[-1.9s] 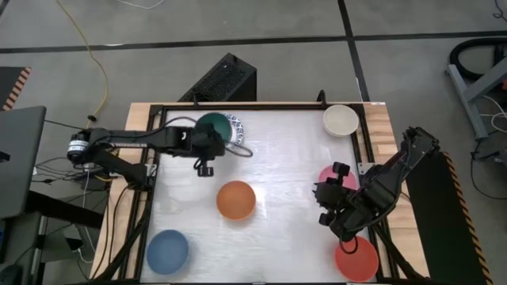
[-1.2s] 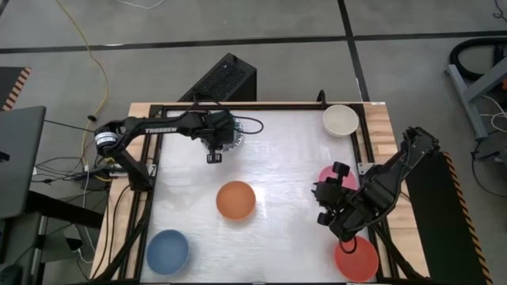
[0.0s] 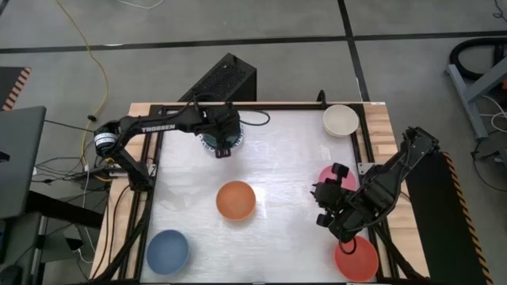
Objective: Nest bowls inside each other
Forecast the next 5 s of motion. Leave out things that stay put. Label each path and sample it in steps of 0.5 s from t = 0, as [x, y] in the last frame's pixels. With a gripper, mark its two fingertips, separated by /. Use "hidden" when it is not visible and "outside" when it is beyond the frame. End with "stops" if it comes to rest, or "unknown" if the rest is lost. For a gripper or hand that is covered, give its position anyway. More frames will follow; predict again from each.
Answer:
blue bowl: [167, 252] [167, 252] [167, 252] [167, 252] [167, 252] [167, 252] [167, 252] [172, 245] [195, 226] [198, 211] [208, 181]
robot's left gripper: [229, 132]/[230, 143] [251, 118]/[251, 132] [226, 161]/[221, 176] [213, 184]/[211, 198] [193, 200]/[192, 213] [179, 219]/[177, 232] [174, 224]/[171, 236] [175, 223]/[175, 224] [186, 209]/[186, 209] [187, 197]/[187, 197] [194, 170]/[194, 170]
robot's right gripper: [312, 192]/[314, 185] [309, 182]/[311, 175] [307, 179]/[309, 172] [313, 188]/[315, 181] [313, 192]/[315, 185] [312, 192]/[314, 185] [311, 192]/[313, 185] [310, 193]/[312, 185] [309, 194]/[311, 187] [307, 196]/[309, 189] [290, 182]/[293, 175]

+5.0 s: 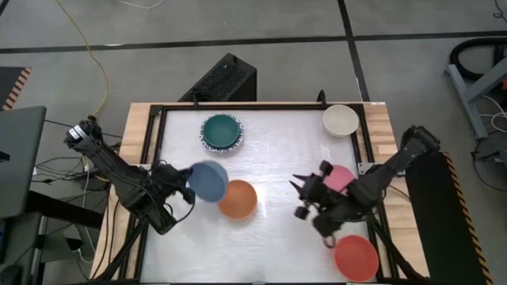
blue bowl: [208, 181] [211, 152] [213, 139] [214, 140] [215, 141] [218, 147] [222, 145] [228, 131] [228, 125] [222, 127] [222, 129]
robot's left gripper: [194, 170]/[194, 170] [195, 144]/[195, 144] [196, 135]/[196, 135] [196, 135]/[196, 135] [199, 136]/[199, 136] [200, 136]/[205, 139] [205, 139]/[217, 150] [203, 145]/[210, 161] [192, 139]/[197, 156] stops
robot's right gripper: [290, 182]/[293, 175] [254, 175]/[257, 168] [233, 155]/[238, 150] [230, 145]/[235, 139] [231, 141]/[235, 136] [235, 137]/[236, 137] [236, 132]/[236, 132] [241, 115]/[241, 115] [237, 116]/[237, 115] [229, 116]/[229, 115] [234, 117]/[235, 116]

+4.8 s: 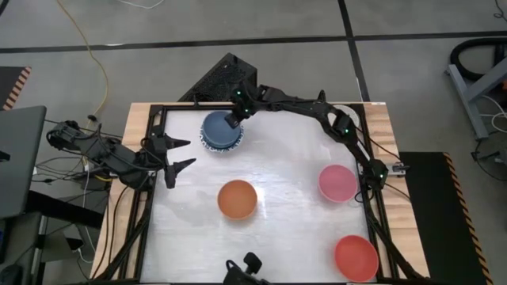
white bowl: [341, 120] [341, 120] [341, 120] [341, 120] [341, 120] [341, 120] [341, 120] [341, 120] [339, 118] [317, 110] [291, 101]
robot's left gripper: [191, 142]/[196, 158] [191, 143]/[196, 158] [192, 149]/[196, 164] [205, 165]/[208, 181] [213, 186]/[213, 203] [211, 189]/[210, 207] [211, 189]/[210, 206] [211, 189]/[210, 206] [210, 186]/[211, 203] [206, 176]/[208, 194] [197, 161]/[201, 177]
robot's right gripper: [231, 118]/[231, 118] [233, 119]/[236, 116] [232, 113]/[237, 107] [297, 105]/[303, 97] [331, 112]/[339, 107] [323, 123]/[330, 119] [321, 126]/[328, 122] [321, 133]/[326, 129] [322, 131]/[322, 130] [309, 120]/[310, 120] [284, 110]/[284, 110]

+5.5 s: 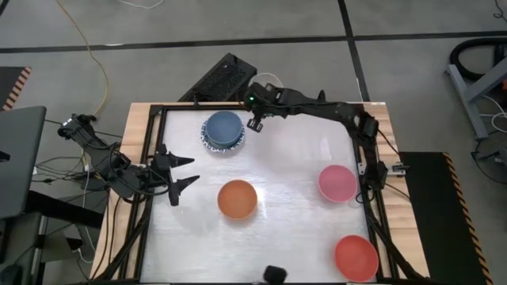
white bowl: [265, 91] [232, 102] [230, 114] [227, 115] [227, 118] [228, 120] stops
robot's right gripper: [255, 110]/[255, 110] [233, 125]/[233, 125] [236, 136]/[236, 136] [230, 136]/[230, 136] [231, 140]/[231, 139] [231, 139]/[230, 137] [230, 140]/[229, 132] [222, 136]/[220, 125] [218, 132]/[218, 131] [227, 132]/[227, 132] [229, 131]/[229, 131]

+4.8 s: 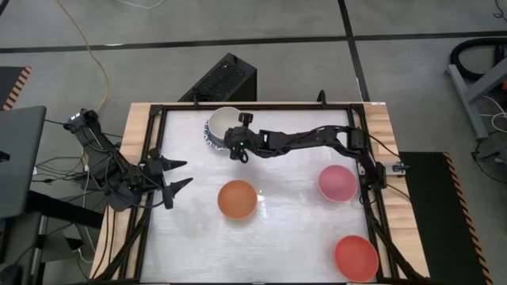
robot's left gripper: [188, 163]/[193, 179] [189, 164]/[194, 180] [189, 163]/[195, 178] [190, 162]/[198, 178] [193, 164]/[201, 179] [196, 167]/[202, 182] [203, 175]/[208, 192] [214, 187]/[214, 205] [216, 203]/[211, 222] [215, 221]/[207, 240] [210, 217]/[201, 236]
robot's right gripper: [229, 131]/[229, 131] [229, 132]/[229, 132] [226, 129]/[226, 129] [243, 124]/[243, 124] [240, 126]/[240, 126] [240, 128]/[240, 128] [240, 132]/[240, 132] [260, 136]/[261, 135] [315, 161]/[317, 159] [319, 193]/[320, 190] [321, 193]/[323, 191]

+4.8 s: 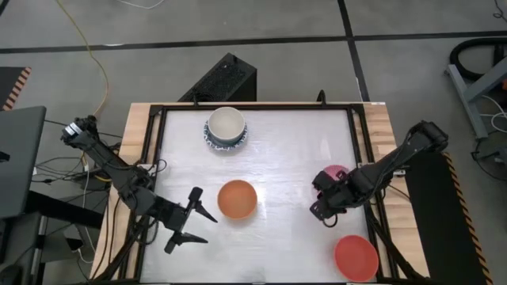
pink bowl: [337, 184] [337, 184] [337, 184] [337, 184] [337, 184] [337, 184] [337, 184] [336, 180] [334, 173] [309, 157] [283, 122]
robot's left gripper: [217, 222]/[208, 241] [198, 196]/[190, 215] [195, 183]/[188, 202] [198, 191]/[190, 209] [198, 191]/[190, 209] [199, 188]/[192, 207] [202, 190]/[194, 208] [206, 193]/[199, 211] [204, 185]/[198, 204] [198, 164]/[196, 181] [198, 161]/[197, 177]
robot's right gripper: [319, 198]/[320, 196] [318, 190]/[320, 186] [332, 189]/[339, 182] [330, 193]/[339, 184] [323, 192]/[331, 184] [324, 190]/[332, 182] [317, 192]/[325, 183] [318, 192]/[326, 184] [320, 185]/[320, 184] [294, 169]/[294, 169] [267, 136]/[267, 135]

